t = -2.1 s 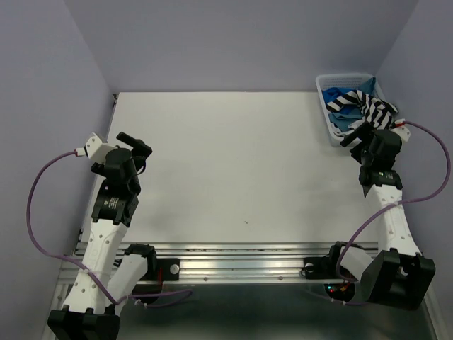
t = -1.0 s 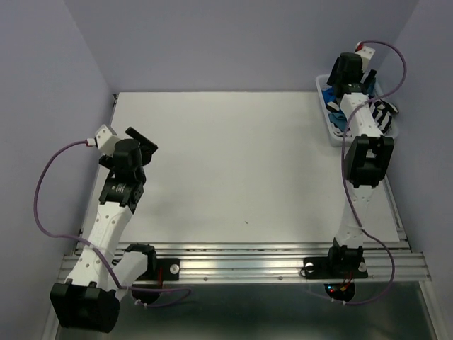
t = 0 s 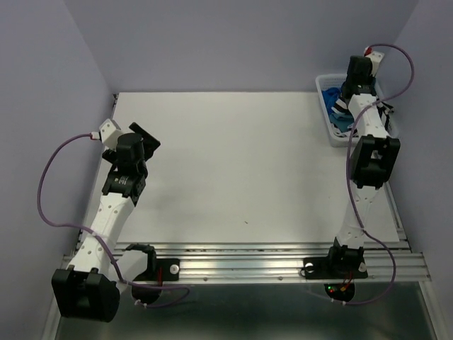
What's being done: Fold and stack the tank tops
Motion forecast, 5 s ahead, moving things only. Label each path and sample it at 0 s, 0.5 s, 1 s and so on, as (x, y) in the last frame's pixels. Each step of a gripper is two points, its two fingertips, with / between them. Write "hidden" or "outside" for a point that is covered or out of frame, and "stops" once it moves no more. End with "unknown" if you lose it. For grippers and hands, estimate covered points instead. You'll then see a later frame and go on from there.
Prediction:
black and white striped tank top: (362, 108) (357, 101) (331, 71) (290, 50) (224, 122) (227, 169) stops
robot's left gripper: (131, 153)/(149, 136) (131, 152)/(149, 134) (132, 151)/(150, 134) (132, 149)/(151, 132) (127, 154)/(144, 135) (157, 179)/(174, 165) (175, 186)/(191, 175) (181, 184)/(192, 178) (188, 180)/(188, 180) (185, 162)/(185, 162) (183, 157)/(183, 157)
robot's right gripper: (363, 91)/(363, 91) (367, 67)/(367, 67) (382, 4)/(382, 4) (276, 8)/(276, 8) (265, 101)/(282, 100) (265, 139)/(286, 138) (272, 158)/(294, 160) (277, 158)/(300, 160) (279, 158)/(302, 161) (283, 157)/(306, 159) (281, 155)/(297, 153)

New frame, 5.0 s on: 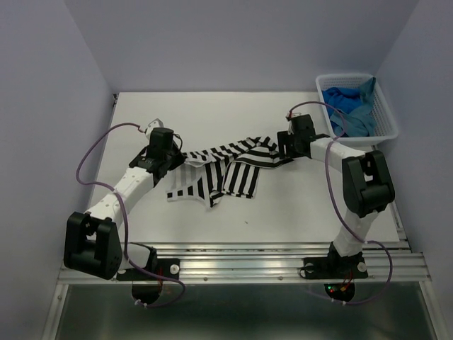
black and white striped tank top: (226, 169) (222, 164) (228, 112) (227, 154) (235, 158) (246, 138) (253, 126) (253, 128) (245, 149) (237, 168) (233, 176)
robot's left gripper: (183, 157)/(183, 157) (173, 136)/(173, 136) (109, 102)/(109, 102) (86, 116)/(86, 116) (149, 139)/(167, 125) (155, 125)/(174, 111) (196, 145)/(214, 136) (201, 145)/(219, 137) (186, 139)/(203, 131) (184, 131)/(203, 124) (197, 167)/(219, 160)
robot's right gripper: (281, 155)/(297, 153) (294, 135)/(294, 135) (348, 86)/(348, 86) (361, 96)/(361, 96) (284, 135)/(304, 130) (279, 125)/(300, 120) (275, 144)/(295, 142) (279, 145)/(299, 145) (240, 186)/(259, 184) (200, 198)/(219, 190) (267, 174)/(288, 179)

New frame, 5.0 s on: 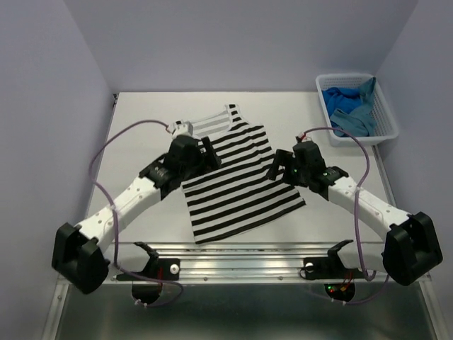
black and white striped tank top: (233, 176) (233, 176) (233, 176) (233, 176) (233, 176) (233, 176) (234, 167) (241, 166) (246, 170) (248, 170) (251, 171)
robot's left gripper: (197, 167)/(219, 160) (197, 238)/(219, 229) (196, 244)/(212, 239) (205, 241)/(206, 241) (207, 241)/(208, 241) (211, 237)/(213, 236) (216, 219)/(217, 218) (218, 213)/(219, 213) (217, 216)/(218, 216) (218, 196)/(219, 195) (207, 177)/(208, 176)
robot's right gripper: (268, 174)/(289, 179) (285, 184)/(305, 192) (287, 185)/(307, 194) (287, 190)/(307, 198) (294, 199)/(303, 202) (302, 200)/(302, 200) (307, 170)/(307, 170) (319, 153)/(319, 153) (333, 160)/(333, 160) (323, 148)/(323, 148) (312, 129)/(312, 129)

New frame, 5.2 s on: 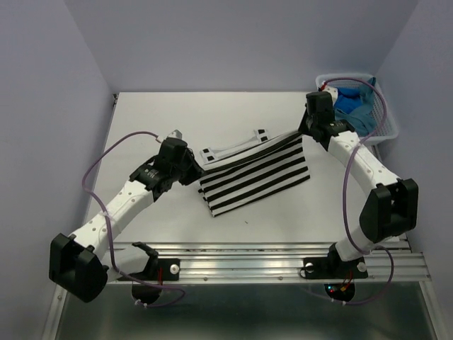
robot's left gripper: (204, 174)/(205, 173) (199, 171)/(200, 170) (197, 165)/(202, 162) (185, 157)/(202, 144) (204, 182)/(223, 172) (215, 193)/(233, 186) (220, 195)/(238, 189) (221, 194)/(239, 188) (208, 200)/(229, 196) (201, 212)/(221, 204) (217, 211)/(223, 209)
robot's right gripper: (307, 126)/(307, 126) (295, 125)/(295, 125) (285, 123)/(288, 123) (272, 126)/(292, 128) (254, 147)/(272, 145) (238, 152)/(255, 149) (235, 148)/(252, 147) (224, 120)/(241, 119) (256, 120)/(277, 120) (285, 149)/(307, 154) (300, 154)/(321, 163)

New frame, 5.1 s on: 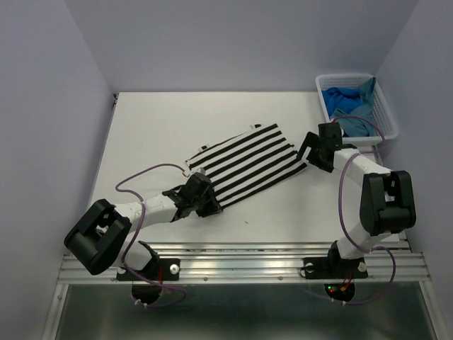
black and white striped tank top: (246, 166) (246, 166) (243, 166) (242, 167) (258, 166) (266, 181) (258, 170) (253, 166) (255, 173) (260, 177) (263, 177)
robot's left gripper: (219, 211)/(222, 209) (220, 209)/(220, 209) (215, 205)/(215, 205) (213, 206)/(214, 206) (209, 179)/(209, 179) (204, 179)/(204, 179) (197, 158)/(198, 158) (202, 155)/(202, 155) (208, 181)/(208, 181) (203, 200)/(213, 195) (196, 199)/(213, 190)
robot's right gripper: (299, 157)/(319, 166) (299, 163)/(304, 166) (301, 162)/(309, 166) (299, 174)/(299, 174) (322, 134)/(322, 134) (333, 134)/(333, 134) (305, 126)/(305, 126) (305, 131)/(305, 131) (315, 153)/(315, 153) (317, 170)/(324, 174) (309, 161)/(330, 170)

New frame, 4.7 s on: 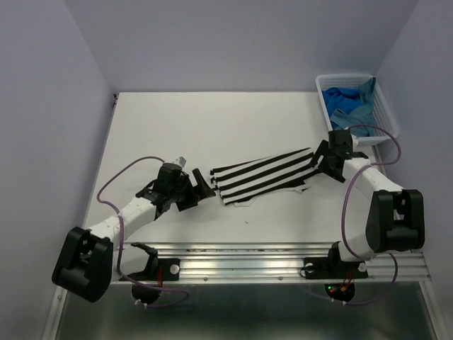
black and white striped tank top: (263, 177) (263, 177) (263, 177) (253, 177) (235, 176) (229, 174) (222, 175) stops
robot's left gripper: (197, 202)/(214, 193) (200, 196)/(217, 187) (216, 189)/(223, 186) (211, 188)/(212, 187) (197, 159)/(198, 159) (191, 167)/(203, 162) (158, 169)/(178, 155) (149, 173)/(168, 158) (163, 187)/(182, 173) (172, 200)/(190, 187) (184, 197)/(200, 186)
robot's right gripper: (314, 166)/(334, 176) (308, 160)/(329, 170) (309, 159)/(330, 169) (308, 157)/(328, 166) (304, 159)/(323, 168) (303, 159)/(322, 169) (320, 151)/(340, 163) (308, 151)/(327, 160) (240, 183)/(259, 178) (242, 195)/(253, 191) (239, 166)/(239, 166)

